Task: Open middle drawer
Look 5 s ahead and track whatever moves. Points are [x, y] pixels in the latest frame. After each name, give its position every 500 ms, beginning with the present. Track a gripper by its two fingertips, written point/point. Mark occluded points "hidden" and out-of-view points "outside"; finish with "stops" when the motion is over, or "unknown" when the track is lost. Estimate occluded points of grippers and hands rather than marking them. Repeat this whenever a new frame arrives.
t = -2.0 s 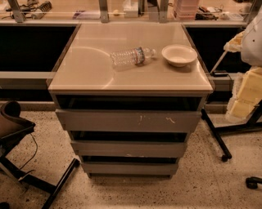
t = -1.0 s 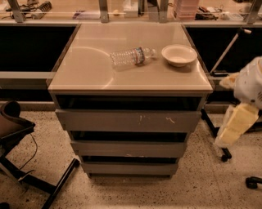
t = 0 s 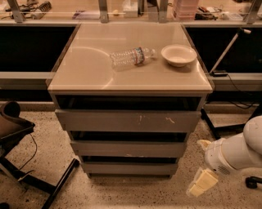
robot gripper: [198, 142]/[188, 194] [198, 140]/[187, 193] [191, 135]/[179, 187] [186, 132]/[174, 183] [193, 137]/[178, 186] [186, 149]/[171, 192] [176, 159]/[162, 199] [174, 157]/[159, 197] [164, 145]/[148, 185] [156, 135]/[139, 175] [156, 133]/[140, 171]

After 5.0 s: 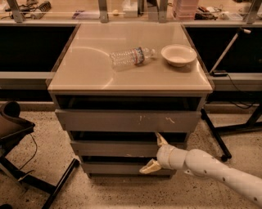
robot gripper: [156, 133]/[140, 171] [155, 132]/[144, 167] [155, 132]/[145, 165] [155, 132]/[143, 165] [154, 132]/[140, 166] [154, 132]/[140, 165] [150, 132]/[139, 161] [149, 133]/[139, 159] [143, 134]/[139, 152] [143, 140]/[140, 154] [145, 146]/[143, 158]

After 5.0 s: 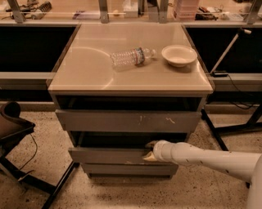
robot gripper: [145, 146]/[143, 158] [147, 145]/[144, 155] [150, 148]/[148, 155] [155, 144]/[154, 149] [156, 143]/[155, 147] [160, 137]/[151, 151] [168, 127]/[147, 162] [170, 126]/[148, 163] [170, 126]/[147, 164] [171, 132]/[148, 169] [171, 133]/[148, 170]

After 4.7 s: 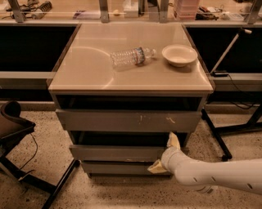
robot gripper: [171, 132]/[148, 169] [171, 133]/[148, 170] [171, 132]/[148, 169] [170, 131]/[149, 168] [169, 133]/[148, 170] [167, 133]/[148, 169] [168, 133]/[148, 169] [165, 133]/[146, 170] [160, 136]/[144, 173] [158, 138]/[143, 173] [160, 136]/[143, 169]

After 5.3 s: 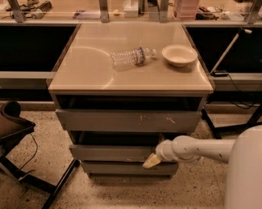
gray drawer: [128, 150] [128, 150] [128, 151] [128, 152] [128, 152] [128, 153] [128, 154] [127, 154] [127, 156] stops
robot gripper: [160, 134]/[143, 166] [159, 136]/[144, 163] [154, 140]/[146, 157] [152, 145]/[146, 159] [151, 147]/[145, 160] [151, 148]/[145, 161] [151, 151]/[145, 164] [149, 150]/[143, 164] [148, 152]/[142, 166] [149, 154]/[143, 167] [148, 157]/[143, 170]

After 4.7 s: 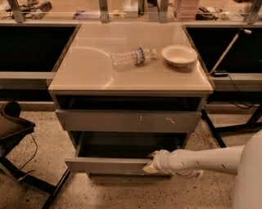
gray drawer: [127, 157] [127, 158] [126, 160] [127, 161] [127, 162] [127, 164] [127, 165] [127, 167] [126, 169] [125, 171] [124, 173]
robot gripper: [149, 156]/[143, 169] [148, 157]/[143, 170] [148, 162]/[142, 176] [148, 164]/[143, 178] [149, 166]/[143, 180] [149, 169]/[143, 183] [150, 171]/[143, 187] [151, 174]/[143, 190] [151, 178]/[142, 194] [150, 182]/[141, 198] [149, 186]/[141, 202]

